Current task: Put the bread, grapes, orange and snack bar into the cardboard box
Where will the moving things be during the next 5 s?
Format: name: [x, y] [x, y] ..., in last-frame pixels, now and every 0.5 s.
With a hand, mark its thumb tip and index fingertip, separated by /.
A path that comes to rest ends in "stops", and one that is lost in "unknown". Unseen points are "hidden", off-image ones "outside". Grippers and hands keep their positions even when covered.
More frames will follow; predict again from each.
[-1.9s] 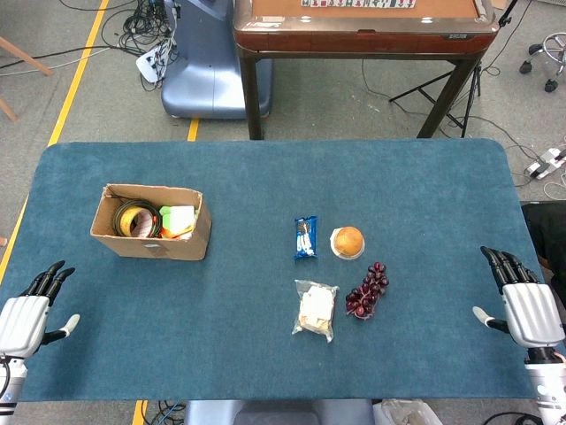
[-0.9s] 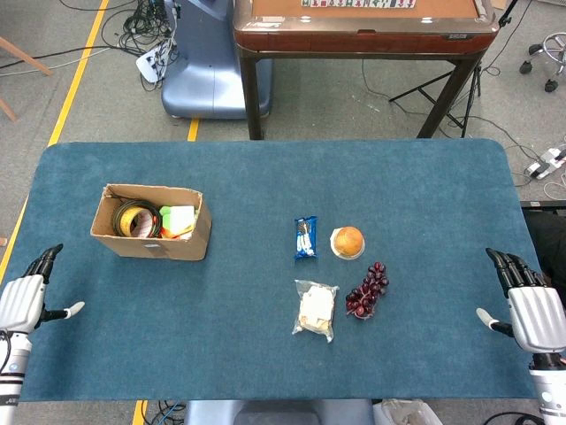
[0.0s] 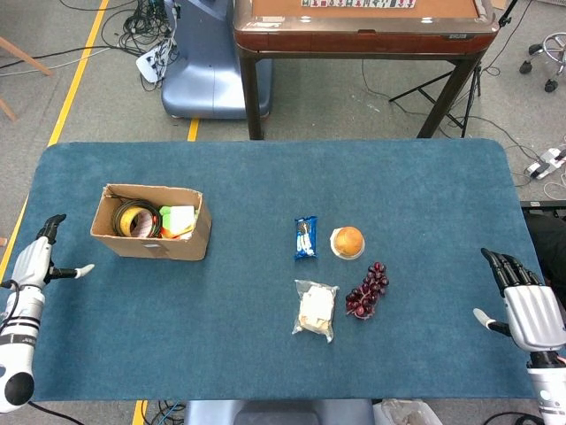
cardboard box: [151, 222] [153, 222] [189, 224] [225, 228] [259, 232] [278, 233] [284, 233] stops
blue snack bar: [306, 237] [306, 237] [306, 237] [306, 237] [319, 237] [332, 236] [337, 234] stops
left robot hand: [93, 265]/[65, 215] [123, 262]/[100, 210] [154, 270]/[138, 213] [183, 280]/[173, 221] [210, 296]/[207, 236] [223, 304]/[226, 244] [204, 303]/[206, 243] [145, 313]/[142, 252] [97, 334]/[90, 273] [81, 338]/[72, 278] [78, 337]/[68, 278]
right robot hand: [475, 310]/[482, 250] [475, 310]/[482, 250] [474, 311]/[481, 250] [474, 314]/[478, 257] [478, 316]/[481, 261] [480, 316]/[483, 262] [478, 315]/[480, 263] [460, 310]/[457, 264] [417, 308]/[401, 270] [366, 313]/[341, 284] [329, 313]/[306, 294]

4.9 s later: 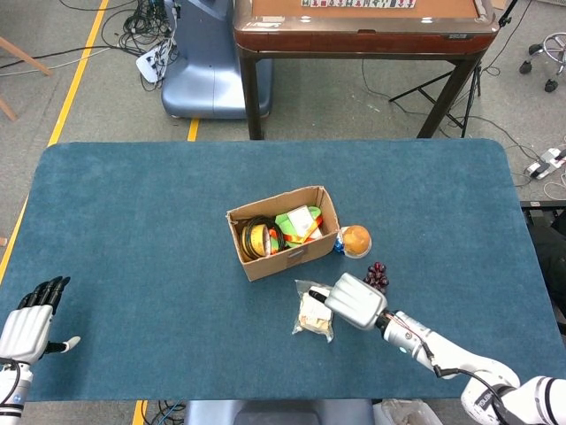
bread in clear bag: [316, 309] [316, 309] [316, 309] [316, 311] [297, 305] [282, 290] [286, 241] [287, 228] stops
right robot hand: [332, 312]/[310, 292] [317, 321]/[290, 301] [317, 322]/[287, 300] [317, 320]/[294, 304] [300, 315]/[275, 298] [288, 302]/[261, 282] [294, 256]/[272, 228] [299, 239]/[268, 191] [316, 237]/[289, 192] [355, 257]/[335, 222] [392, 290]/[373, 256]

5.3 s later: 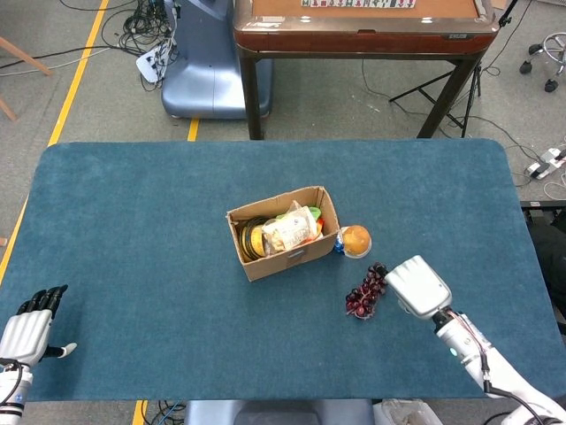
bunch of dark red grapes: [367, 291] [367, 291] [367, 291] [366, 292] [365, 294] [366, 297] [362, 290] [338, 267] [317, 234] [307, 224] [303, 234]
left robot hand: [75, 344]/[66, 286] [72, 344]/[63, 287] [69, 343]/[60, 289] [67, 343]/[58, 289] [67, 343]/[58, 290] [67, 343]/[58, 290] [67, 343]/[58, 290] [68, 342]/[59, 289] [70, 336]/[61, 284] [73, 329]/[64, 279] [72, 330]/[63, 281]
right robot hand: [400, 304]/[376, 268] [394, 307]/[371, 274] [382, 306]/[359, 271] [376, 303]/[352, 270] [372, 305]/[350, 276] [373, 305]/[356, 282] [370, 301]/[350, 275] [347, 279]/[330, 249] [329, 246]/[314, 214] [323, 234]/[306, 196] [323, 234]/[304, 184]

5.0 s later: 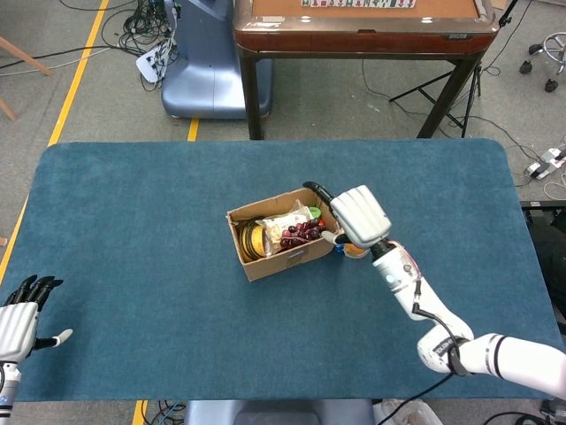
orange jelly cup: [356, 241] [356, 241] [356, 241] [356, 241] [355, 242] [361, 252] [364, 264] [363, 265] [364, 266] [365, 267] [365, 260]
right robot hand: [323, 234]/[304, 184] [389, 249]/[374, 208] [394, 253]/[380, 215] [371, 254]/[355, 219] [364, 257]/[348, 222] [375, 265]/[359, 231] [381, 271]/[362, 238] [380, 275]/[357, 242] [377, 279]/[355, 245] [378, 279]/[357, 245] [381, 274]/[359, 238]

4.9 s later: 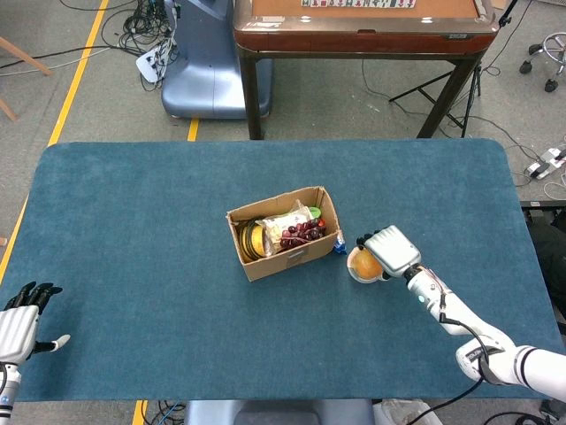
orange jelly cup: [365, 264] [365, 243] [325, 213] [286, 213] stops
blue snack bar: [338, 235] [338, 235] [338, 235] [338, 235] [338, 235] [338, 235] [338, 235] [338, 235] [338, 232] [353, 228] [362, 236]
right robot hand: [380, 277]/[359, 243] [382, 259]/[361, 220] [340, 230]/[322, 189] [305, 228]/[277, 174] [341, 221]/[316, 172] [372, 230]/[350, 200] [373, 246]/[351, 220] [357, 253]/[340, 233] [354, 255]/[337, 234] [377, 252]/[358, 228] [379, 250]/[366, 231]

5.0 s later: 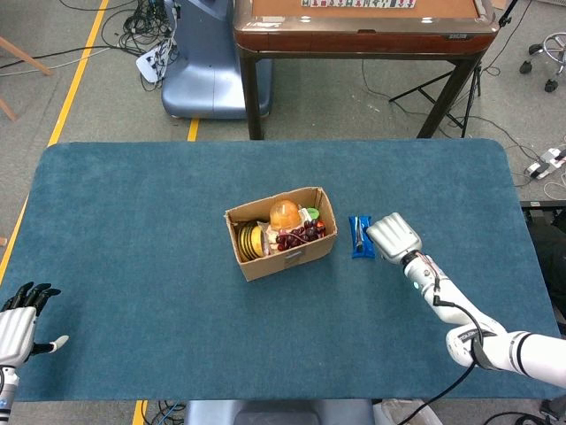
blue snack bar: [362, 236] [361, 236] [361, 236] [361, 236] [362, 237] [367, 238] [367, 225] [346, 213] [303, 214] [310, 206] [310, 206]
right robot hand: [379, 250]/[366, 231] [375, 249]/[356, 221] [373, 248]/[356, 225] [366, 246]/[344, 227] [365, 245]/[343, 229] [370, 242]/[352, 228] [370, 231]/[351, 213] [351, 220]/[331, 199] [310, 221]/[290, 199] [328, 221]/[303, 182] [428, 236]/[421, 202]

